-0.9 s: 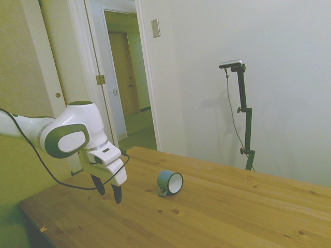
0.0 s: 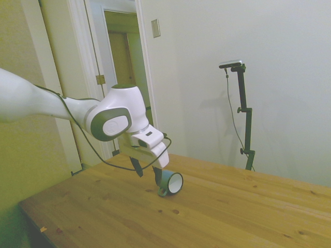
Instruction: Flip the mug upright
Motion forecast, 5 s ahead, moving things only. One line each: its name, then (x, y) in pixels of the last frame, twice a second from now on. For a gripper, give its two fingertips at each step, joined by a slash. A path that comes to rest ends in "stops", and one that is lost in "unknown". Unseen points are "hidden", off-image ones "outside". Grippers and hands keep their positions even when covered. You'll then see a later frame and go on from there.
teal mug with white interior: (170, 183) (170, 183) (170, 183) (170, 183) (170, 183) (170, 183) (170, 183) (168, 182) (166, 181) (161, 179) (164, 176)
gripper: (159, 184)/(144, 176) (170, 176)/(155, 167) (181, 178)/(166, 167) (181, 180)/(166, 168) (178, 182)/(164, 168) (173, 179)/(160, 165) (169, 179)/(157, 164) (167, 179)/(156, 164) (167, 179)/(158, 165) (164, 175)/(160, 169) (162, 167)/(162, 167)

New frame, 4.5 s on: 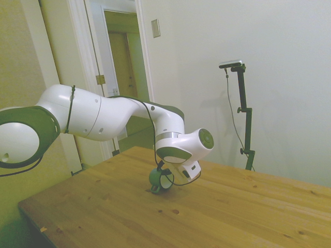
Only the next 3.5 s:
teal mug with white interior: (161, 179) (164, 176) (166, 172) (169, 173) (173, 181) (173, 188) (174, 189) (176, 191)
gripper: (164, 175)/(160, 169) (162, 167)/(162, 167) (162, 162)/(162, 162) (166, 166)/(166, 166) (168, 175)/(168, 175) (167, 181)/(167, 181) stops

